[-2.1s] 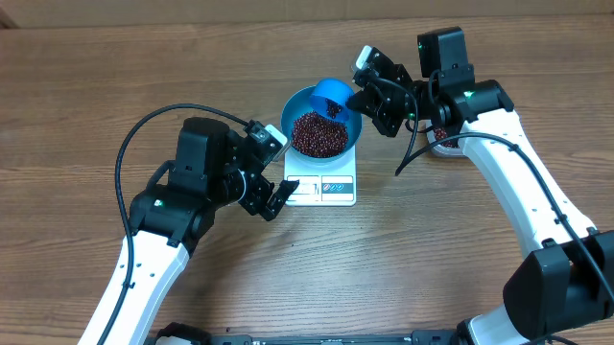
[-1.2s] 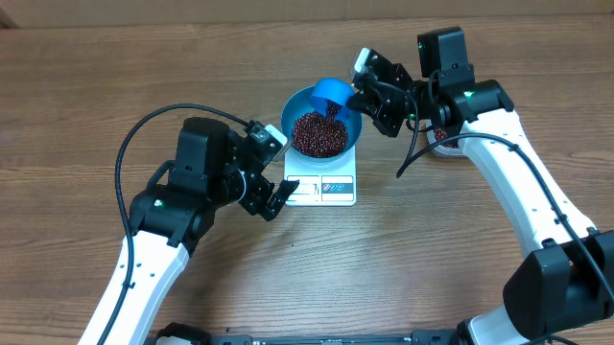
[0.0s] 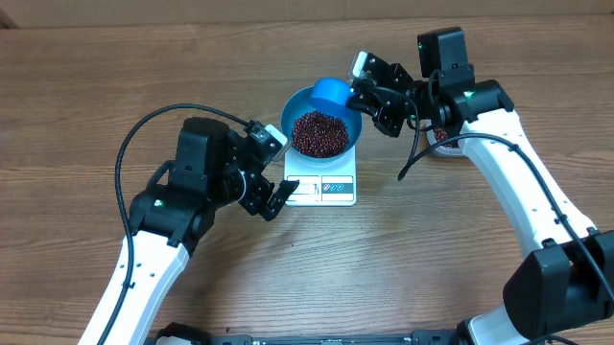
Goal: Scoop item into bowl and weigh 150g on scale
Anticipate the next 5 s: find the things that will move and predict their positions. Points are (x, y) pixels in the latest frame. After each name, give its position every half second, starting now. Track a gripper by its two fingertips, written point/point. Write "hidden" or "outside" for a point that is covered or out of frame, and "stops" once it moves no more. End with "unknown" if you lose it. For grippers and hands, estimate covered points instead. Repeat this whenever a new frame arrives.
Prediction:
blue plastic scoop: (333, 97) (333, 97) (335, 94) (347, 83) (382, 63) hidden hidden hidden hidden hidden hidden
robot's right gripper: (351, 102)/(351, 102) (351, 102)/(351, 102) (350, 102)/(351, 101) (361, 74)/(361, 74) (414, 55)/(414, 55) (483, 82)/(483, 82) (466, 115)/(466, 115) (452, 119)/(452, 119) (451, 114)/(451, 114) (453, 116)/(453, 116) (447, 120)/(447, 120)

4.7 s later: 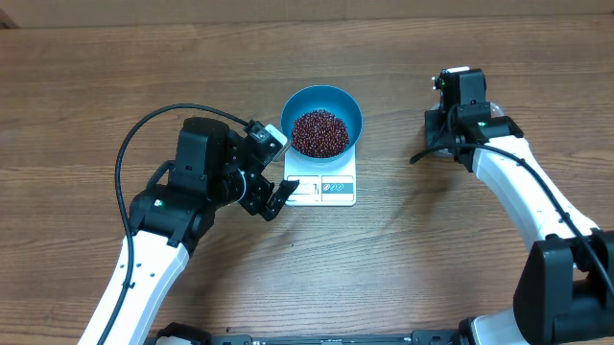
blue plastic scoop: hidden hidden hidden (465, 126) (469, 122) (473, 117) (476, 113) (474, 113) (471, 113) (468, 110) (448, 99)
robot's right gripper: (449, 120)/(449, 120) (445, 121)/(445, 121) (456, 120)/(456, 120) (475, 120)/(475, 120) (481, 113)/(481, 113) (489, 107)/(489, 107) (485, 107)/(485, 107) (484, 107)/(484, 107) (484, 108)/(484, 108) (483, 106)/(483, 106) (469, 91)/(469, 91)

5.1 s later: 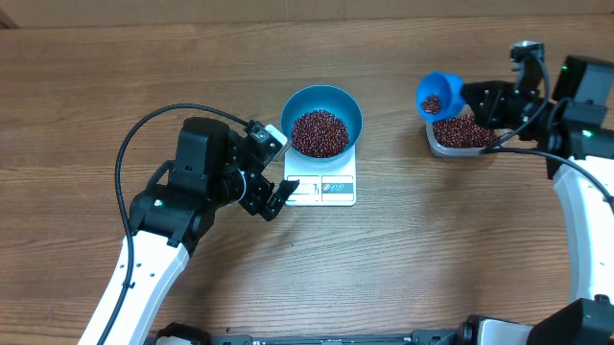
blue plastic scoop: (443, 96) (368, 90) (341, 85) (342, 88) (343, 87) (345, 85) (345, 89) (345, 92) stops
robot's right gripper: (460, 89)/(460, 89) (389, 84)/(389, 84) (357, 84)/(357, 84) (356, 85)/(356, 85) stops

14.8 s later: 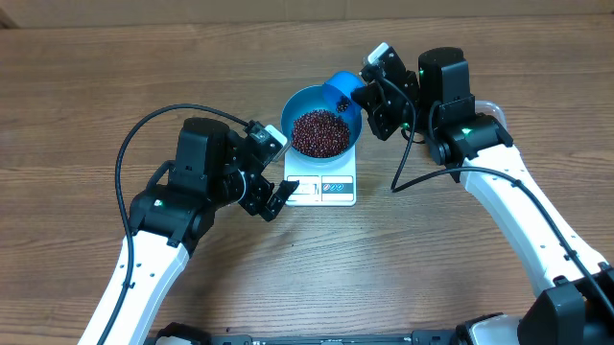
blue plastic scoop: (345, 96) (346, 97) (347, 99) (347, 100) (346, 101) (361, 100) (404, 91) (447, 83) (476, 81) (480, 90) (477, 96)
robot's right gripper: (356, 94)/(356, 94) (357, 98)/(357, 98) (357, 98)/(357, 98) (357, 98)/(357, 98) (357, 98)/(357, 98) (347, 101)/(347, 101) (368, 71)/(368, 71) (469, 61)/(469, 61) (498, 78)/(498, 78) (499, 89)/(499, 89) (489, 105)/(489, 105)

